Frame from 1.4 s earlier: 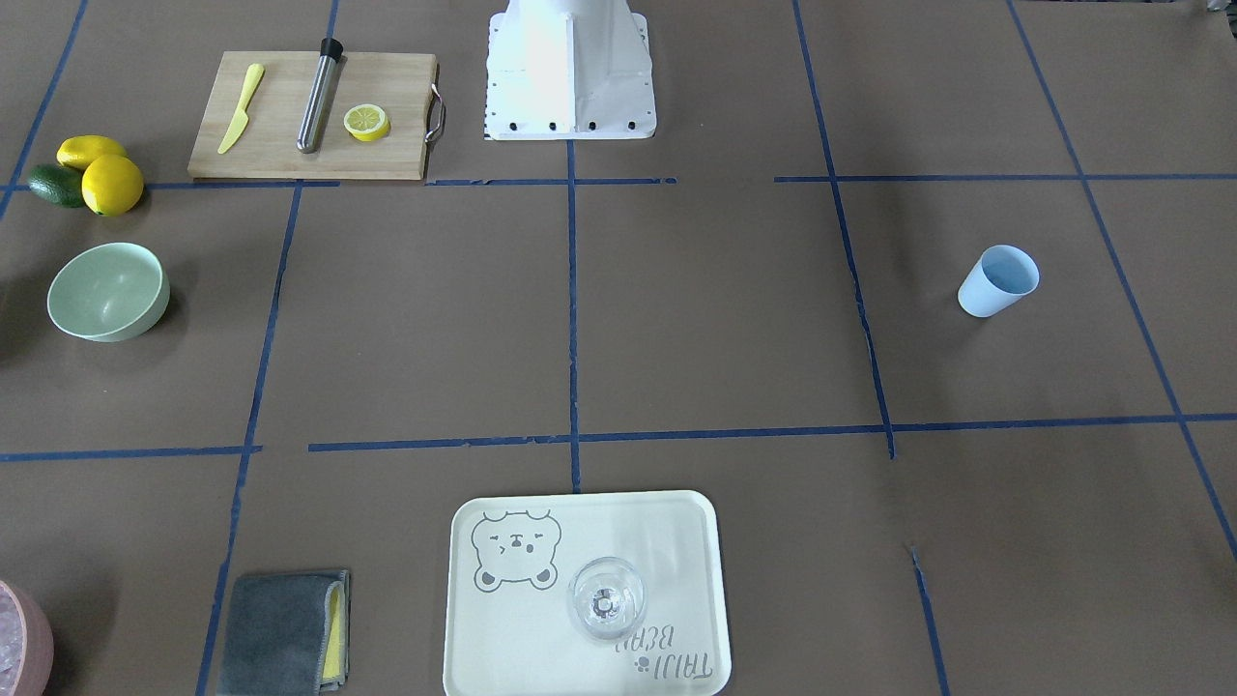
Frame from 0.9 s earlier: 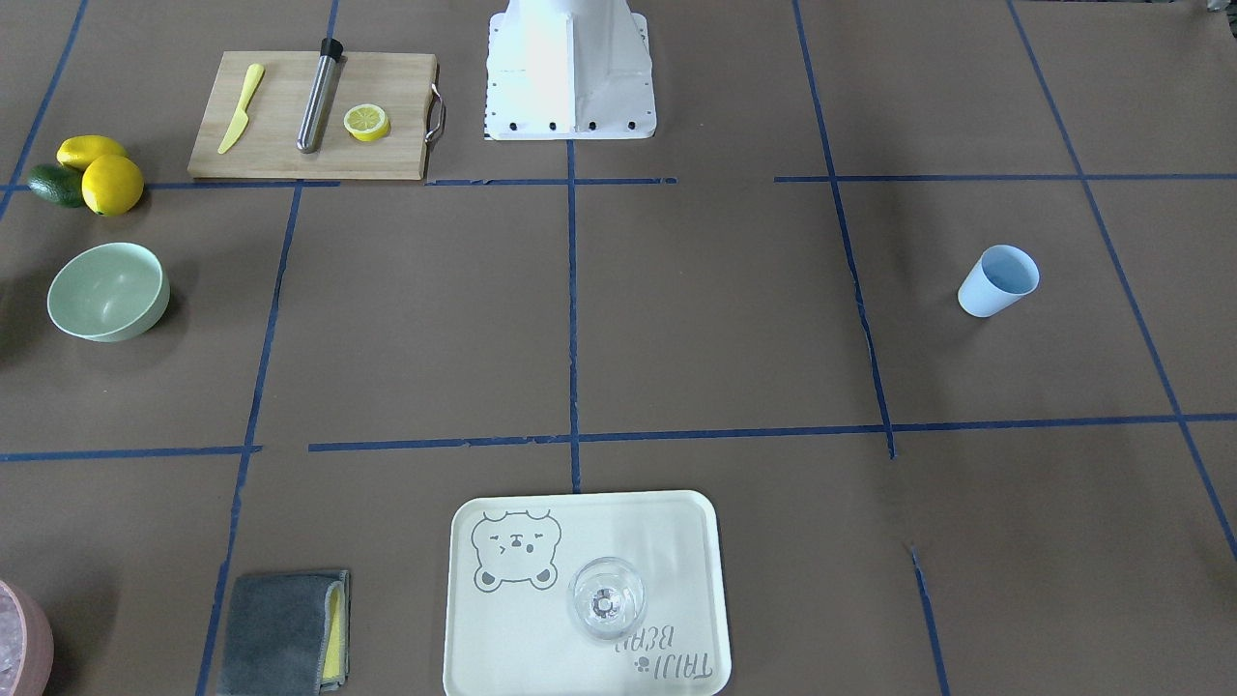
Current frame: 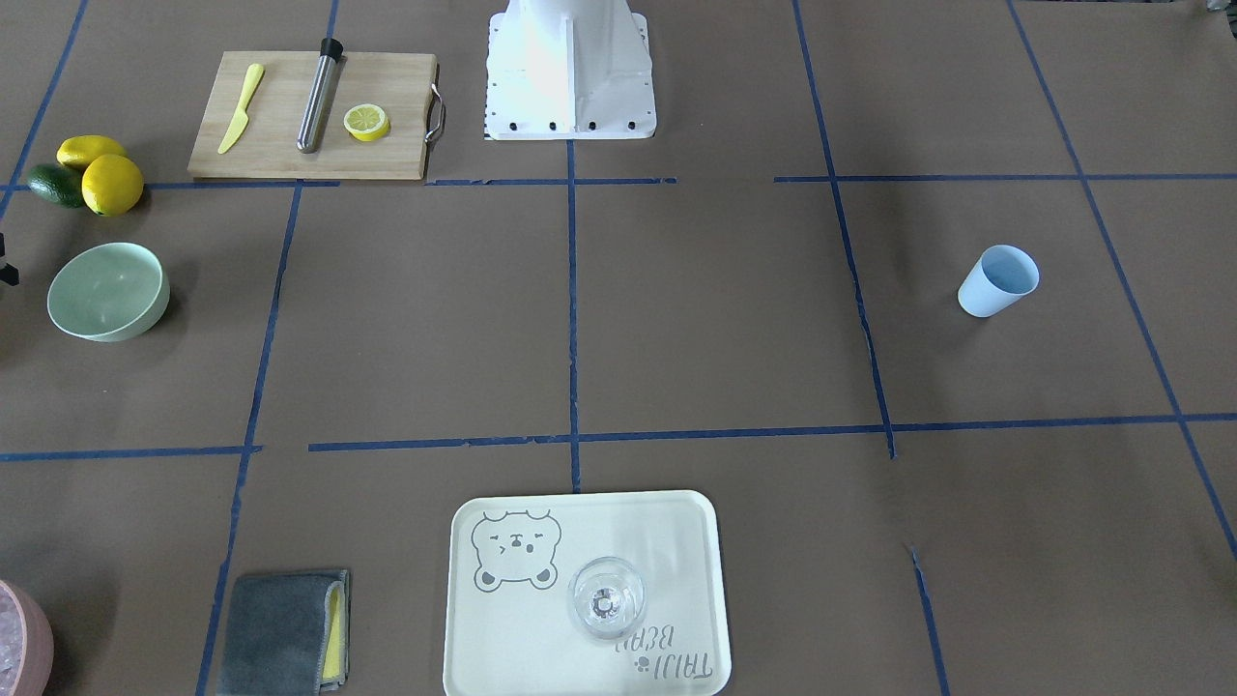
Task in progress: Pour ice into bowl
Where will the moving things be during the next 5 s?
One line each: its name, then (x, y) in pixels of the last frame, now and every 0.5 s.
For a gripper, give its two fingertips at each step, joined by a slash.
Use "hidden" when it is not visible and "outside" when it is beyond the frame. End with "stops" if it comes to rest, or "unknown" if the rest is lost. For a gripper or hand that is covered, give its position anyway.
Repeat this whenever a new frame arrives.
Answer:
green bowl: (108, 292) (108, 293) (108, 294) (119, 303) (231, 308) (421, 305) (610, 302) (659, 303) (705, 304) (746, 305) (746, 305)
robot's right gripper: (15, 281)/outside (81, 310)/(11, 335) (82, 325)/(45, 338) (70, 330)/(67, 331) (143, 344)/(140, 346) (384, 346)/(381, 347) (568, 315)/(565, 316) (676, 308)/(673, 308) (697, 311)/(694, 311) (713, 306)/(683, 308) (604, 321)/(527, 330)

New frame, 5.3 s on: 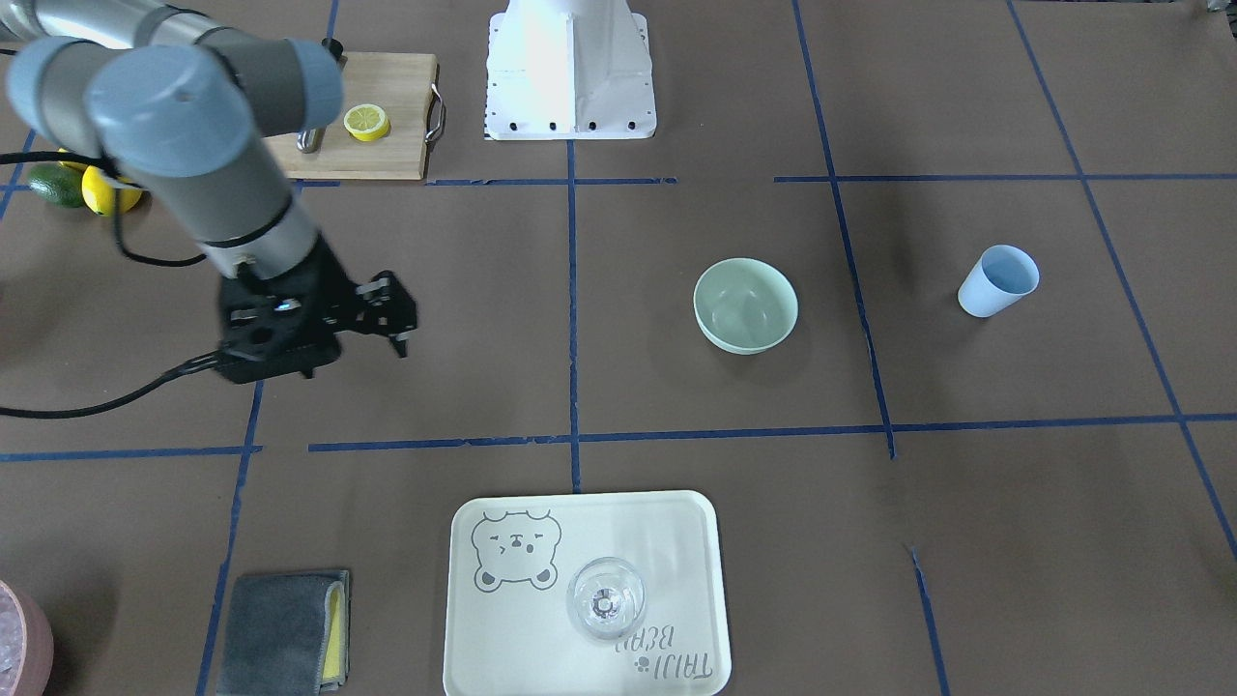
robot's left gripper: outside outside outside outside (1147, 321)/(1075, 300) (1085, 245)/(1017, 226) (1105, 225)/(1036, 213) (1084, 243)/(1017, 241) (1047, 244)/(984, 243) (1034, 260)/(973, 261) (1017, 276)/(957, 277)
robot's right gripper: (402, 353)/(317, 372) (36, 359)/outside outside outside stops

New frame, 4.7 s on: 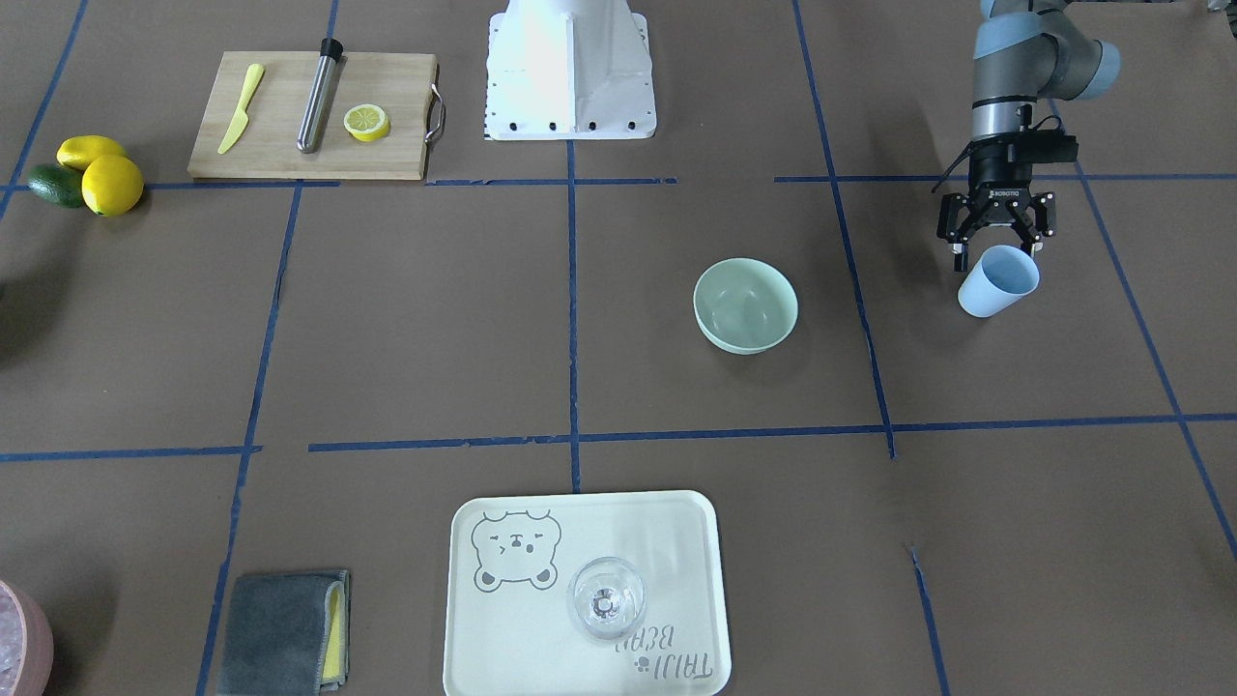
light blue cup: (997, 280) (1000, 281) (1002, 282) (1003, 286) (1002, 292) (992, 290) (968, 274) (942, 263) (898, 283) (854, 302) (836, 295)
robot's left gripper: (1023, 270)/(963, 271) (1013, 280)/(953, 281) (1023, 292)/(963, 294) (1028, 309)/(968, 313) (1013, 319)/(957, 323) (1003, 315)/(960, 313) (988, 301)/(937, 293) (961, 300)/(906, 289) (907, 328)/(854, 321) (888, 334)/(843, 333) (857, 316)/(829, 320)

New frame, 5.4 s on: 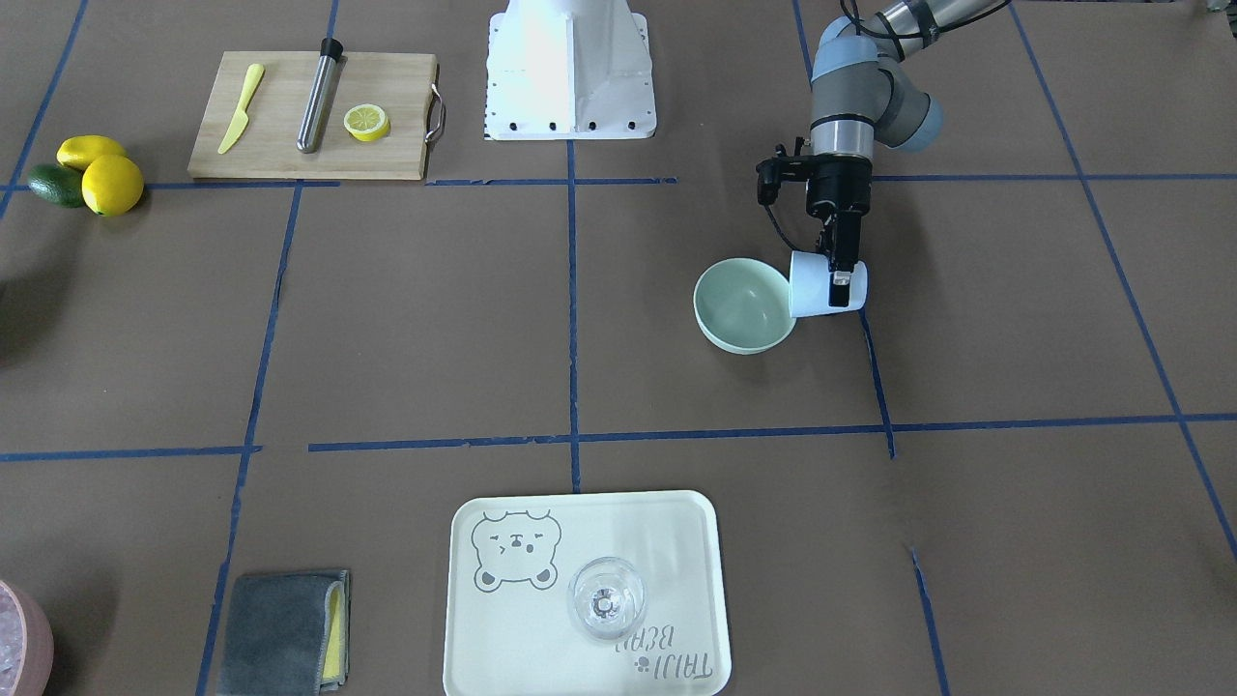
light blue cup: (825, 284) (820, 284) (820, 282) (820, 272) (820, 238) (807, 216) (811, 200) (858, 203) (905, 207) (956, 221) (1012, 253)
robot's left gripper: (839, 306)/(829, 314) (831, 305)/(829, 314) (831, 304)/(828, 313) (833, 293)/(822, 305) (847, 264)/(806, 275) (828, 250)/(773, 243) (812, 240)/(760, 217) (830, 238)/(779, 214) (877, 233)/(829, 206) (980, 265)/(925, 252) (1019, 292)/(975, 284)

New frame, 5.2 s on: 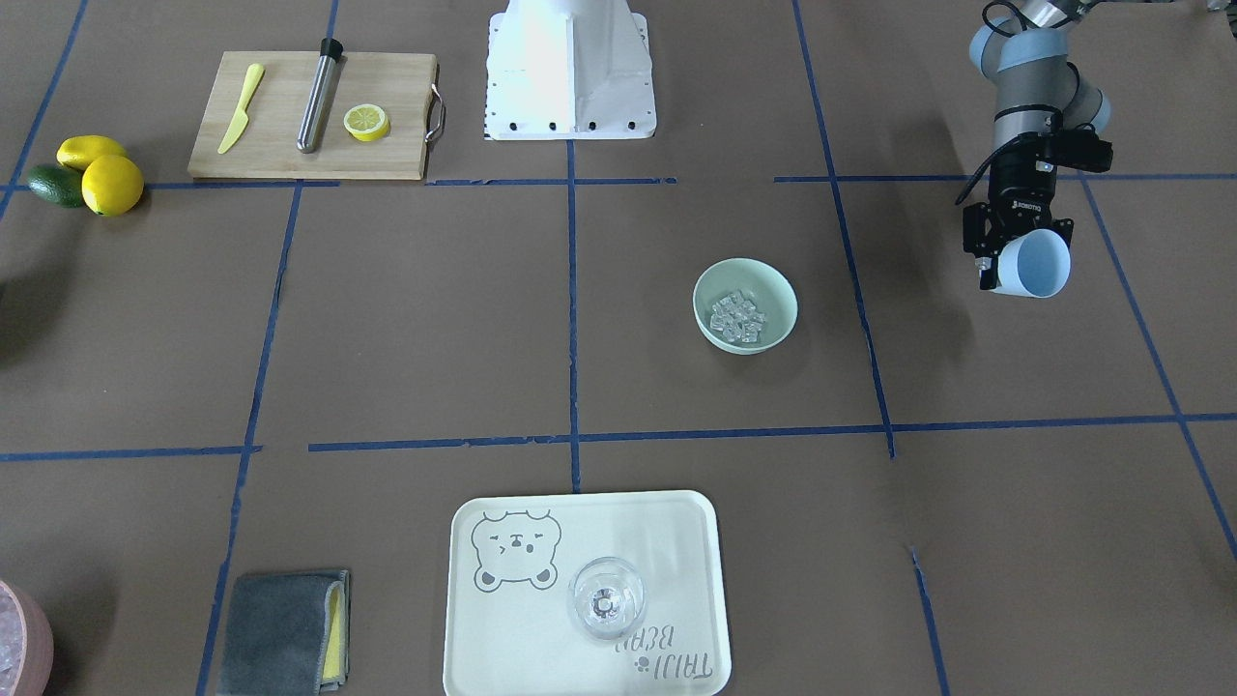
light blue cup: (1030, 263) (1028, 275) (1024, 286) (1016, 294) (1015, 296) (1020, 292) (1016, 291) stops
robot's left gripper: (1033, 296)/(989, 289) (1039, 304)/(996, 299) (1025, 317)/(982, 314) (1017, 326)/(974, 322) (1023, 325)/(980, 322) (1029, 321)/(985, 319) (1021, 309)/(964, 305) (1031, 297)/(972, 291) (1054, 279)/(991, 268) (1067, 279)/(1001, 267) (1125, 306)/(1048, 292)

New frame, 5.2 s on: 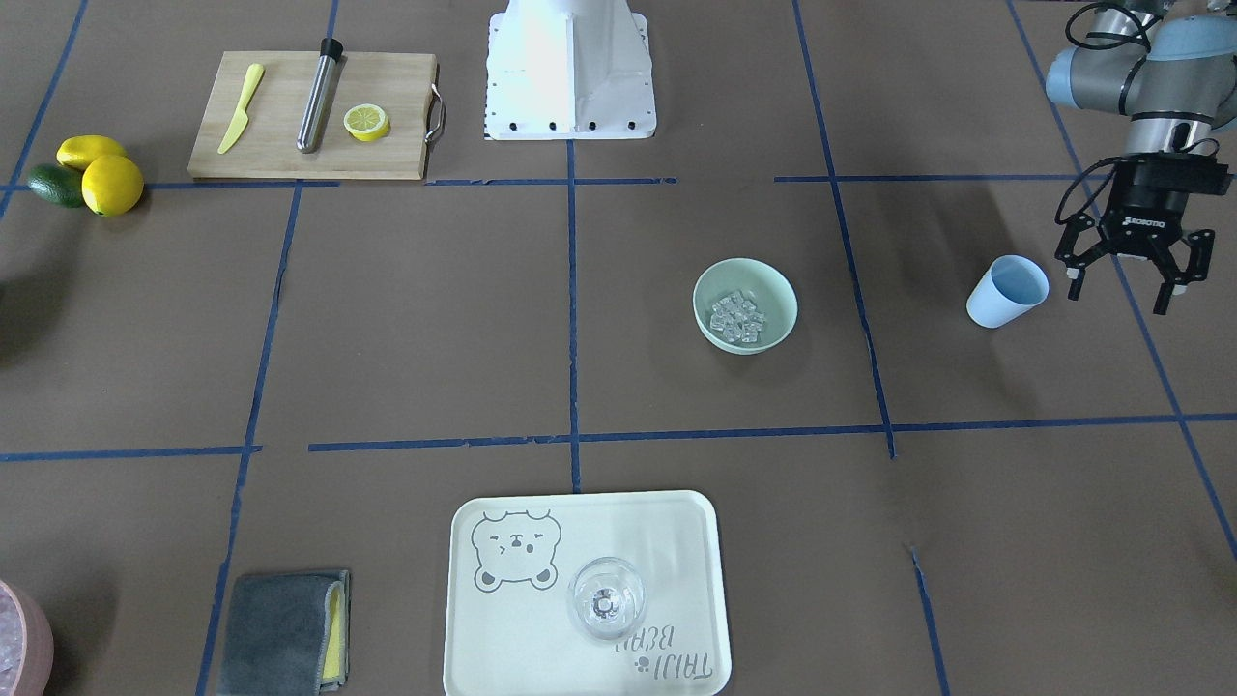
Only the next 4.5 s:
robot's left gripper: (1156, 313)/(1076, 299) outside/(1196, 305) outside outside outside outside stops
robot's right gripper: outside outside outside outside outside (100, 283)/(22, 309) (457, 280)/(387, 299) (671, 286)/(602, 297) (726, 310)/(663, 315) (705, 320)/(690, 321)

